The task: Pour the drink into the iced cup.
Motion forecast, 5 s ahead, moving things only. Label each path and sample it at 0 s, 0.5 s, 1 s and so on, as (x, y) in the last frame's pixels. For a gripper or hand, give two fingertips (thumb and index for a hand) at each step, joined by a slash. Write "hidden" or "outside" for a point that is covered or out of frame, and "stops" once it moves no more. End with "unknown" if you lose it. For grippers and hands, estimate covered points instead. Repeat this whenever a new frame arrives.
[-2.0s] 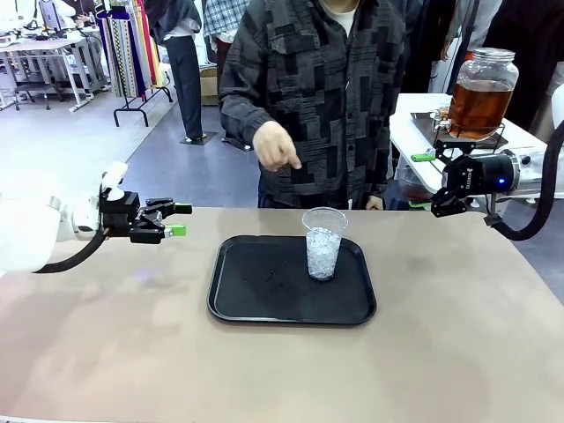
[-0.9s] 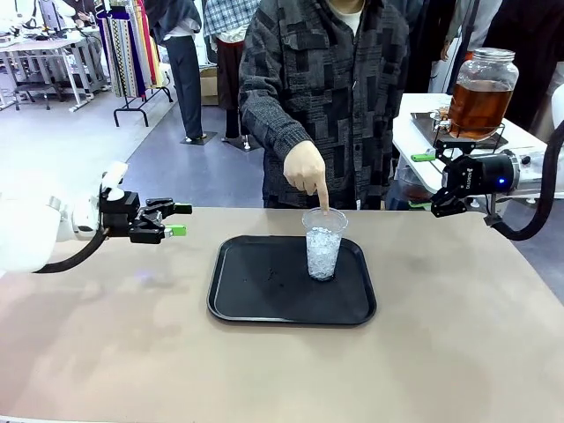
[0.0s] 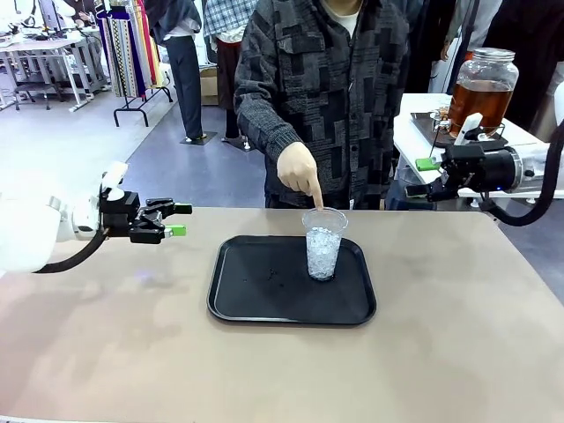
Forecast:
hand on the left: (312, 189)/(321, 211) (310, 186)/(320, 207) (307, 187)/(318, 208) (304, 187)/(316, 209) (301, 188)/(315, 210) (303, 188)/(316, 210) (307, 186)/(320, 208) (310, 186)/(322, 208) (311, 187)/(322, 210) (310, 188)/(322, 210) (277, 172)/(284, 182)
robot's right gripper: (407, 192)/(416, 165) (408, 193)/(416, 172) (406, 184)/(415, 172) (393, 184)/(402, 198) (389, 197)/(397, 216) (390, 197)/(397, 216) (381, 206)/(388, 225) (361, 216)/(366, 238) (346, 226)/(352, 248) (340, 233)/(345, 255) (334, 233)/(339, 255)

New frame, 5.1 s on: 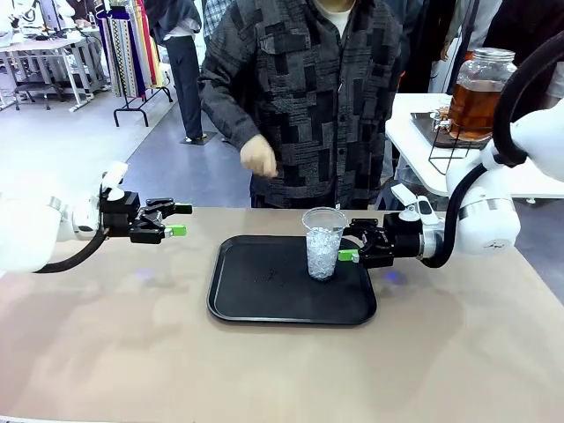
clear plastic cup with ice: (323, 244) (323, 244) (323, 244) (326, 231) (329, 218) (335, 186) (339, 164) stops
hand on the left: (269, 168)/(275, 175) (254, 207)/(248, 217) (262, 209)/(256, 219) (263, 208)/(257, 219) (264, 208)/(258, 219) (265, 207)/(260, 219) (265, 207)/(259, 219) (295, 166)/(294, 176) (329, 138)/(326, 150) (352, 135)/(340, 154) (353, 135)/(345, 151)
robot's right gripper: (332, 233)/(337, 255) (323, 235)/(328, 257) (313, 237)/(318, 259) (309, 241)/(313, 258) (308, 241)/(312, 255) (321, 183)/(327, 192) (323, 158)/(329, 166) (323, 163)/(329, 171) stops

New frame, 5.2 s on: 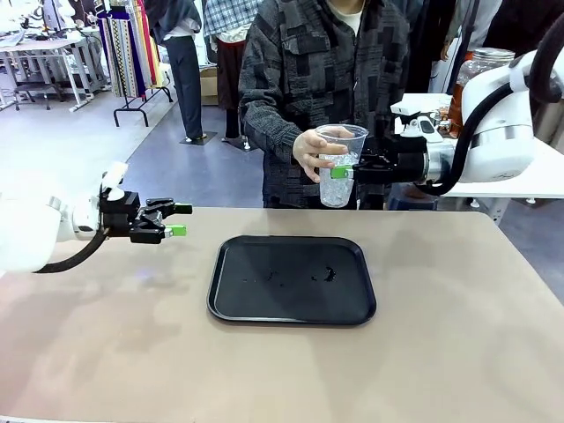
clear plastic cup with ice: (339, 165) (340, 165) (335, 159) (330, 156) (326, 153) (323, 154) (322, 158) (362, 158) (389, 151) (408, 149) (422, 147)
hand on the left: (353, 135)/(346, 150) (354, 135)/(348, 149) (349, 130)/(343, 144) (344, 127)/(336, 141) (340, 124)/(331, 138) (337, 125)/(328, 140) (335, 130)/(328, 145) (374, 133)/(383, 143) (408, 129)/(421, 129) (437, 121)/(444, 118) (448, 107)/(453, 99)
robot's right gripper: (324, 163)/(329, 171) (324, 163)/(330, 171) (345, 163)/(354, 175) (378, 180)/(390, 198) (401, 206)/(411, 227) stops

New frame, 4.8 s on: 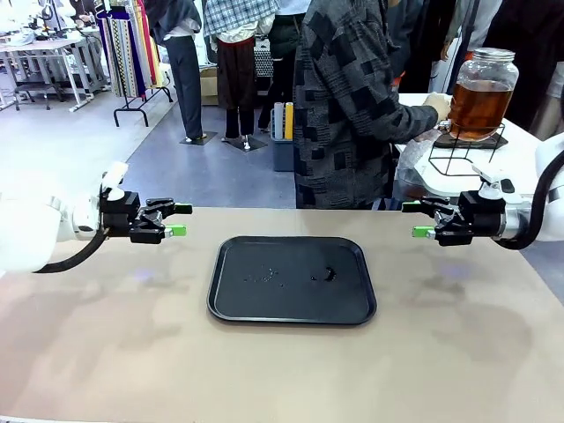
hand on the left: (446, 108)/(452, 100) (450, 105)/(454, 97) (453, 107)/(457, 99) (456, 109)/(460, 101) (457, 109)/(461, 102) (458, 110)/(462, 103) (458, 110)/(463, 104) (457, 109)/(460, 101) (448, 110)/(452, 102) (451, 109)/(454, 101) (452, 108)/(456, 101)

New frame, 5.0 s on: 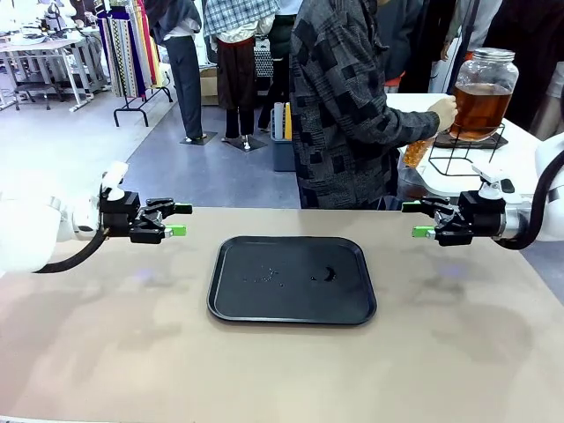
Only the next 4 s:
clear plastic cup with ice: (422, 143) (414, 144) (398, 131) (423, 100) hidden hidden hidden hidden hidden
hand on the left: (452, 108)/(456, 101) (449, 108)/(453, 102) (443, 115)/(449, 120) (426, 134)/(433, 137) (422, 139)/(428, 142) (418, 144)/(424, 147) (418, 145)/(424, 149) (419, 147)/(428, 151) (407, 145)/(415, 149)
hand on the right: outside outside (401, 122)/(412, 115) (426, 97)/(434, 87) (438, 104)/(446, 94) (450, 111)/(458, 102) (447, 113)/(455, 104) outside outside

